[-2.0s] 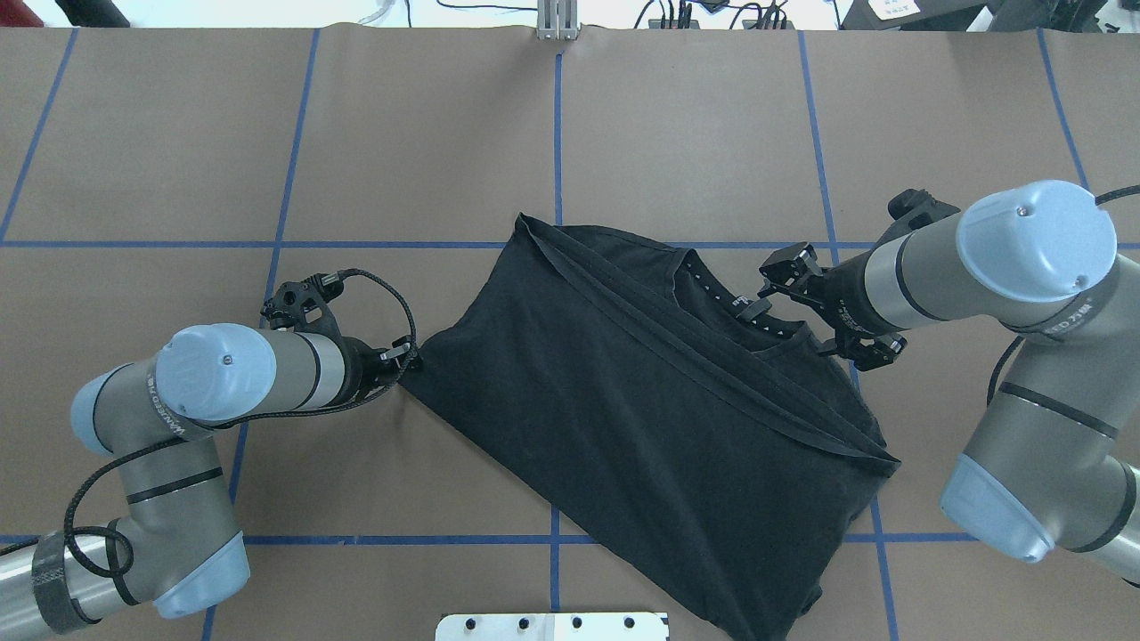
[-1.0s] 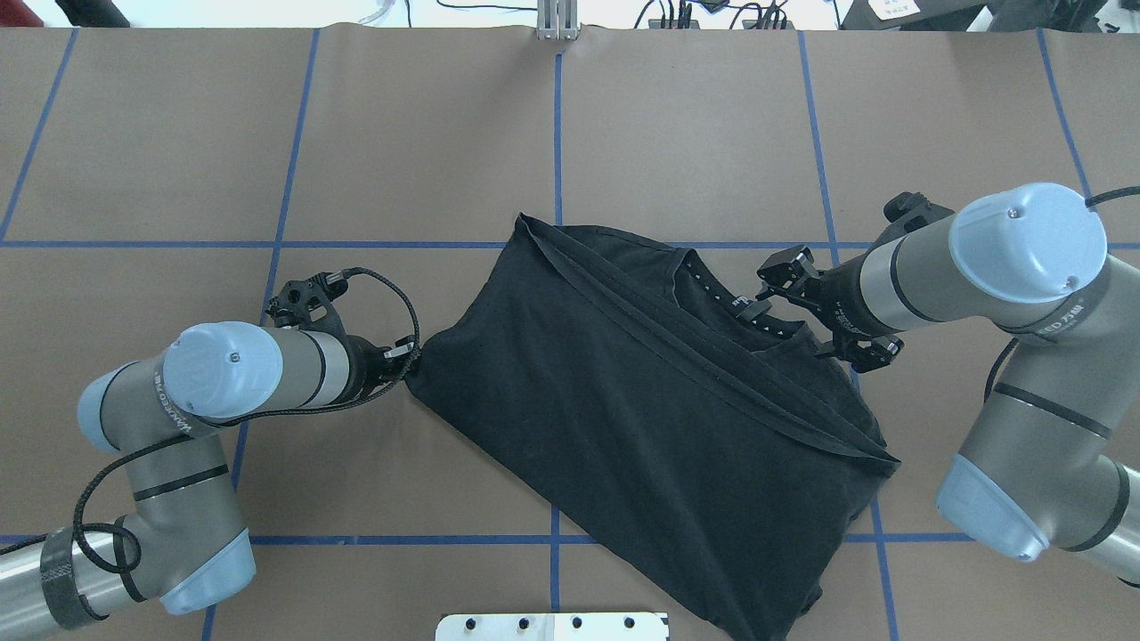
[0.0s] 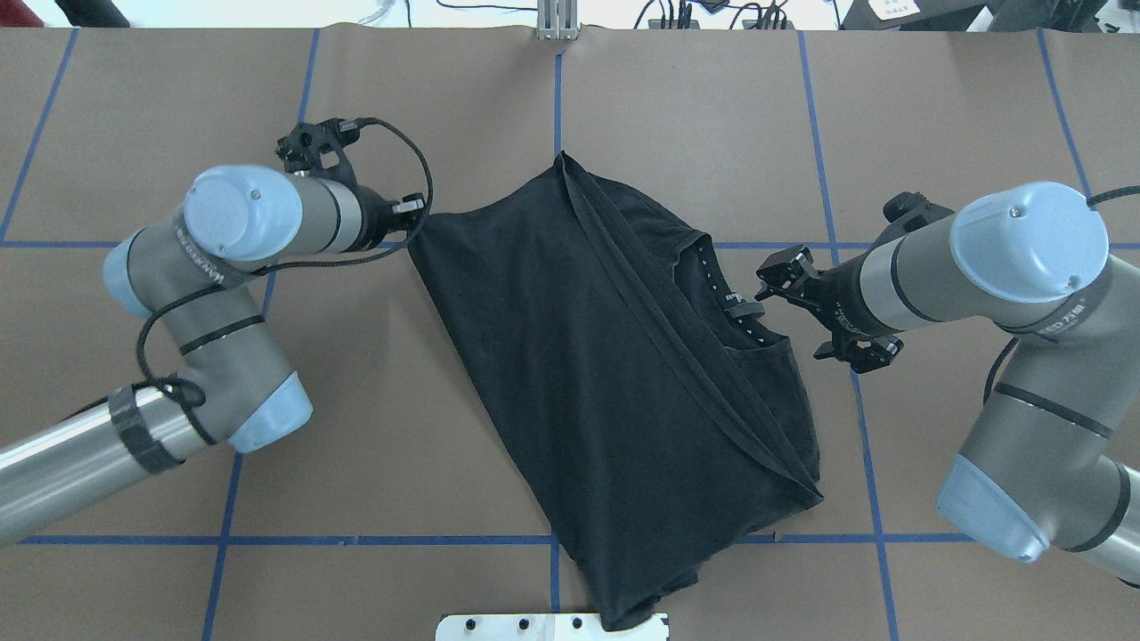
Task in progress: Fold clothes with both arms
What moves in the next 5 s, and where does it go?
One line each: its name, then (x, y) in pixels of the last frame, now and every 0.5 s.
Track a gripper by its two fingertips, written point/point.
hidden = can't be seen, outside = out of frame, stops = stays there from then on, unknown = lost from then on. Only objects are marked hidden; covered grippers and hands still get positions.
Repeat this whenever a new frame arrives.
black t-shirt: (618, 370) (579, 317) (570, 283) stops
robot's left gripper: (409, 224)/(411, 223) (445, 103)/(447, 102) (464, 73)/(467, 72) (409, 96)/(442, 88) (347, 141)/(379, 135) (277, 177)/(312, 172) (260, 184)/(297, 180) stops
robot's right gripper: (762, 297)/(816, 350) (754, 291)/(808, 344) (716, 282)/(769, 333) (656, 306)/(712, 352) (623, 382)/(691, 396) (627, 430)/(680, 407) (631, 427)/(656, 411) (636, 427)/(650, 415) (636, 435)/(650, 423) (643, 428)/(643, 428) (665, 413)/(665, 413)

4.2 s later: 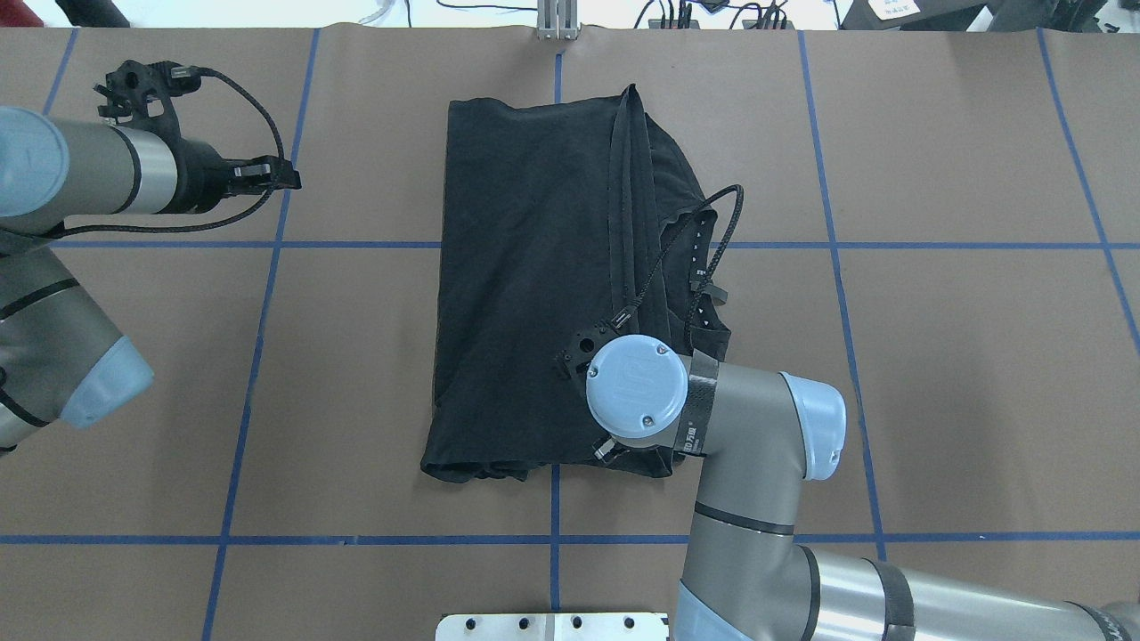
black t-shirt: (568, 288) (570, 289) (572, 291) (577, 302) stops
robot's right gripper: (637, 435)/(647, 427) (648, 419)/(648, 419) (685, 436)/(685, 436) (700, 457)/(700, 457) (687, 448)/(716, 440) (661, 429)/(728, 448) (668, 420)/(712, 456) (679, 419)/(714, 456) (680, 428)/(716, 465) (678, 440)/(715, 476) (679, 445)/(714, 479)

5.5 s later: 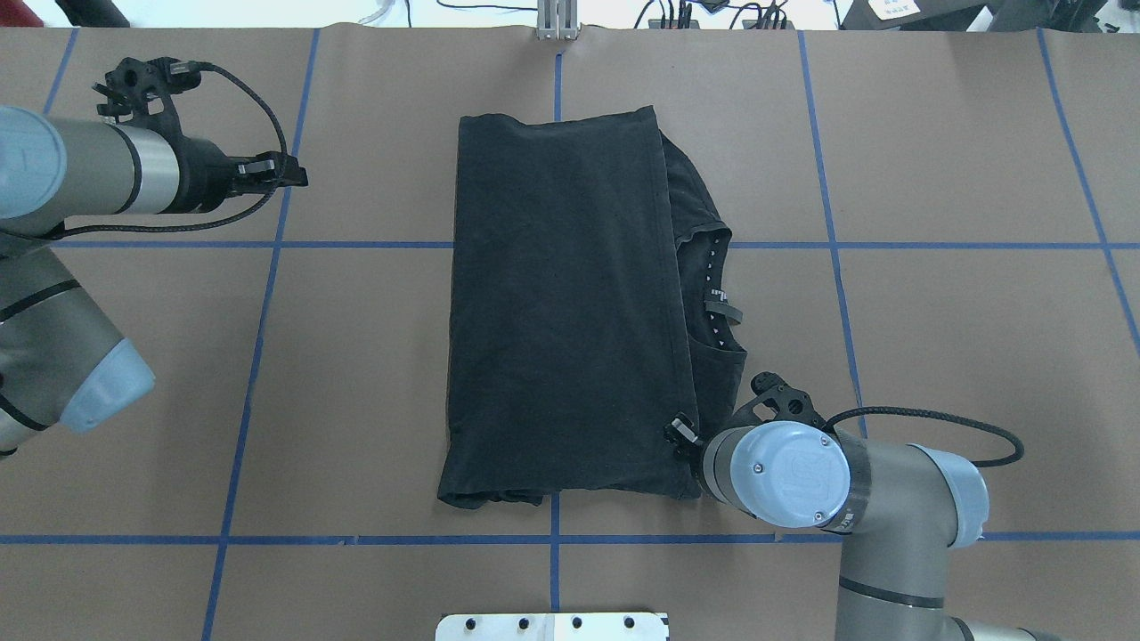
robot's left gripper: (267, 184)/(305, 177) (268, 183)/(305, 177) (268, 183)/(305, 177) (306, 218)/(340, 202) (390, 347)/(419, 319) (431, 453)/(458, 422) (440, 496)/(468, 466) (442, 510)/(468, 482) (459, 501)/(463, 496) (461, 497)/(462, 496) (442, 500)/(443, 499)
robot's right gripper: (680, 447)/(714, 479) (690, 455)/(704, 469) (695, 460)/(695, 460) (704, 460)/(704, 461) (713, 463)/(713, 463) stops

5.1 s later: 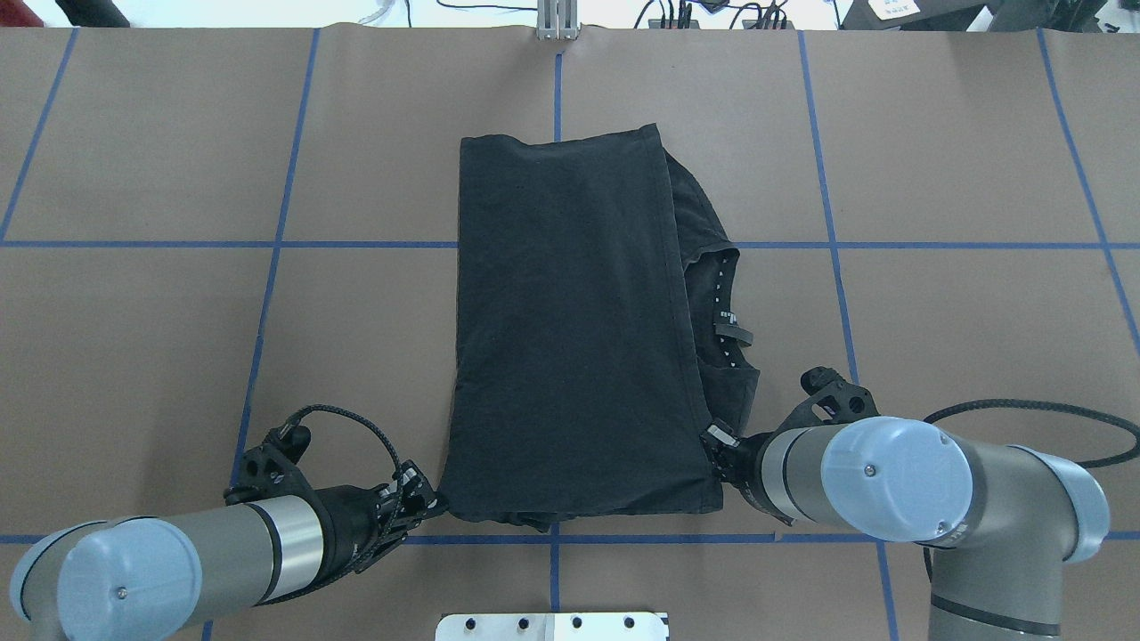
black t-shirt: (590, 331) (597, 328) (599, 303) (599, 271) (597, 256) (597, 245) stops
robot's left gripper: (443, 500)/(444, 499) (453, 484)/(454, 483) (460, 358)/(461, 357) (445, 243)/(446, 242) (442, 185)/(443, 184) (452, 149)/(453, 148) (418, 106)/(443, 82) (370, 119)/(415, 85) (244, 146)/(300, 141) (3, 180)/(66, 207) outside
robot's right gripper: (721, 472)/(721, 472) (734, 483)/(735, 483) (720, 380)/(720, 380) (712, 269)/(713, 269) (700, 206)/(700, 207) (692, 172)/(693, 173) (691, 109)/(717, 126) (720, 83)/(776, 112) (872, 107)/(940, 119) (1074, 189)/outside outside

